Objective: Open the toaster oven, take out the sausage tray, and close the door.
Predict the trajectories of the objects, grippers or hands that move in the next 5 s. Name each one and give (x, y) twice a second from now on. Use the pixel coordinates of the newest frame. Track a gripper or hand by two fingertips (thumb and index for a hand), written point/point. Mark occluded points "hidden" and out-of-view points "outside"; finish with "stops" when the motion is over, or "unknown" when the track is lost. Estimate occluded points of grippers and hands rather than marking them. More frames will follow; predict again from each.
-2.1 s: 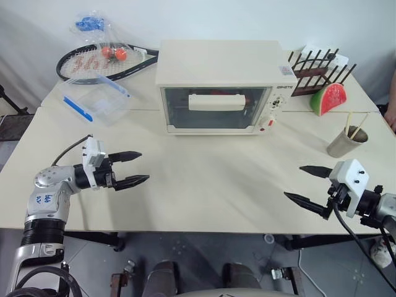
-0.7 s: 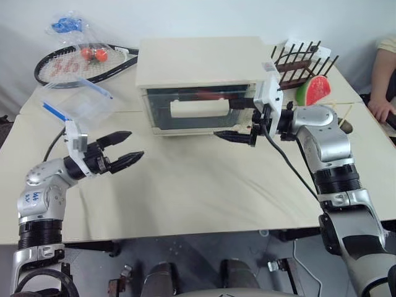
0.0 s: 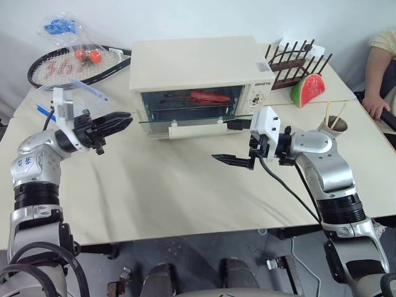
glass oven door with white handle: (196, 127) (197, 134) (209, 142) (211, 151) (209, 161) (201, 162) (202, 162) stops
cream toaster oven: (199, 87) (200, 87) (208, 87) (213, 87) (212, 87) (202, 87) (202, 87) (202, 87) (202, 87) (202, 87) (206, 90)
ridged metal baking tray: (192, 101) (193, 102) (199, 103) (203, 103) (202, 103) (194, 103) (195, 103) (195, 103) (196, 112) (197, 119) (202, 125)
red sausage: (210, 97) (210, 97) (217, 98) (222, 98) (220, 98) (211, 97) (212, 97) (213, 98) (216, 110) (220, 124) (225, 130)
left gripper: (131, 114)/(133, 119) (158, 120)/(160, 123) (171, 134)/(171, 136) (175, 146)/(175, 148) (175, 155)/(176, 157) (159, 141)/(160, 143) (147, 141)/(148, 144) (144, 134)/(148, 139) (141, 135)/(150, 142) (142, 140)/(153, 147) (150, 147)/(157, 148)
right gripper: (218, 123)/(212, 155) (220, 134)/(212, 166) (229, 168)/(225, 196) (231, 146)/(224, 178) (224, 120)/(217, 151) (197, 102)/(199, 117) (196, 101)/(199, 114) (197, 103)/(199, 106) (200, 115)/(201, 118) (203, 129)/(204, 132) (207, 135)/(208, 138)
human hand: (390, 109)/(377, 119) (390, 110)/(378, 120) (395, 113)/(385, 124) (395, 116)/(390, 127) (394, 117)/(389, 127) (390, 110)/(378, 120) stops

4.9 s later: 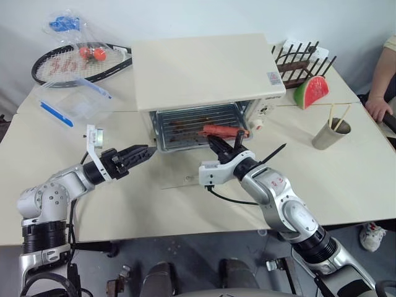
cream toaster oven: (206, 90) (204, 88) (205, 88) (204, 88) (204, 89) (204, 89) (200, 87) (200, 86) stops
ridged metal baking tray: (202, 126) (200, 121) (200, 122) (200, 121) (200, 124) (200, 123) (197, 121) (198, 120) (202, 119) (199, 124) (200, 138)
red sausage: (226, 131) (223, 127) (223, 127) (223, 126) (224, 129) (224, 129) (222, 126) (222, 124) (224, 124) (222, 129) (225, 140)
left gripper: (148, 146)/(157, 148) (155, 150)/(161, 150) (157, 151)/(162, 150) (159, 150)/(162, 149) (157, 149)/(160, 149) (148, 139)/(152, 139) (140, 129)/(145, 133) (145, 112)/(148, 114) (152, 107)/(154, 109) (155, 107)/(157, 110) (153, 114)/(156, 116)
right gripper: (207, 135)/(209, 139) (205, 131)/(206, 135) (205, 131)/(206, 135) (205, 131)/(206, 135) (205, 133)/(207, 137) (206, 133)/(207, 137) (204, 130)/(205, 134) (204, 129)/(205, 132) (205, 128)/(207, 132) (203, 134)/(204, 138) (206, 147)/(207, 151)
human hand: (392, 111)/(380, 122) (392, 111)/(379, 122) (392, 111)/(379, 122) (392, 111)/(379, 122) (392, 111)/(379, 121) (394, 111)/(381, 123) outside outside (395, 129)/(391, 139) stops

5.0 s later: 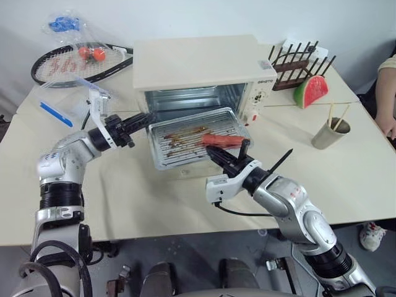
glass oven door with white handle: (200, 158) (206, 157) (205, 157) (205, 157) (206, 157) (207, 157) (204, 157) (204, 158) (206, 158) (202, 150) (202, 118)
cream toaster oven: (202, 84) (209, 84) stops
ridged metal baking tray: (200, 138) (204, 135) (202, 139) (202, 140) (203, 142) (204, 142) (188, 156) (154, 179) (96, 171) (85, 181) (93, 184)
red sausage: (225, 140) (230, 137) (227, 139) (228, 141) (228, 143) (228, 145) (212, 163) (183, 184) (133, 163) (123, 170) (128, 174)
left gripper: (153, 114)/(156, 116) (131, 141)/(134, 140) (155, 155)/(154, 139) (164, 151)/(165, 142) (174, 148)/(176, 145) (174, 149)/(176, 147) (158, 163)/(160, 161) (127, 189)/(128, 186) (77, 192)/(78, 189) (68, 200)/(69, 197) (75, 203)/(76, 199)
right gripper: (206, 147)/(207, 151) (211, 144)/(212, 147) (209, 147)/(210, 150) (210, 148)/(211, 152) (210, 150)/(212, 153) (202, 157)/(207, 184) (231, 151)/(232, 188) (270, 145)/(266, 175) (252, 165)/(251, 175) (243, 158)/(243, 160) (240, 120)/(240, 123)

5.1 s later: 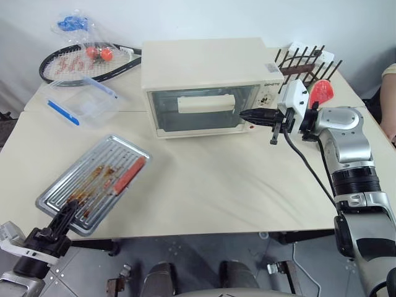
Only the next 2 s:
glass oven door with white handle: (202, 112) (203, 111) (209, 111) (212, 111) (207, 111)
cream toaster oven: (209, 86) (211, 86) (217, 86) (221, 86) (215, 86)
ridged metal baking tray: (94, 184) (153, 192) (193, 181) (199, 180) (195, 180)
red sausage: (129, 174) (179, 193) (213, 190) (219, 190) (216, 187)
left gripper: (77, 203)/(77, 200) (128, 199)/(129, 196) (165, 179)/(167, 177) (169, 173)/(173, 169) (154, 171)/(162, 162)
right gripper: (239, 113)/(239, 115) (245, 146)/(245, 148) (258, 165)/(258, 166) (270, 168)/(270, 170) (276, 167)/(276, 169)

